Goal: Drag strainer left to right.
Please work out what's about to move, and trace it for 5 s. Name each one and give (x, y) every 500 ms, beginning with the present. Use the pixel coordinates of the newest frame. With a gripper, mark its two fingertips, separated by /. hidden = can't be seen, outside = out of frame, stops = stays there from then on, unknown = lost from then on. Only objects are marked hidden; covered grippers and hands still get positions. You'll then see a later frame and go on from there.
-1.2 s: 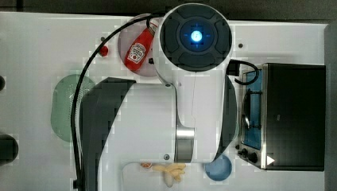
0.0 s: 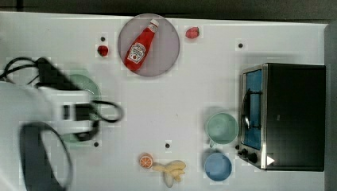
green oval strainer: (77, 108) (77, 108) (77, 108) (79, 109) (82, 111) (96, 112) (118, 113) (147, 109) (164, 107) (177, 108) (187, 110)
gripper: (90, 123)/(63, 98) (60, 139)/(49, 115) (55, 122)/(51, 97) (88, 126)/(89, 105) (97, 126)/(97, 105) (106, 125)/(106, 103) (129, 130)/(131, 109) (155, 122)/(157, 101) (176, 120)/(178, 100) (195, 124)/(197, 103) (191, 120)/(188, 98)

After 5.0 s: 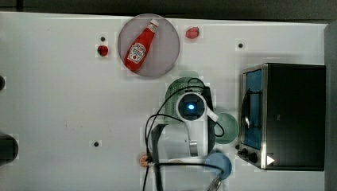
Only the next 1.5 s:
gripper: (192, 120)/(189, 99) (189, 122)/(182, 97) (183, 130)/(167, 101) (183, 150)/(160, 115)

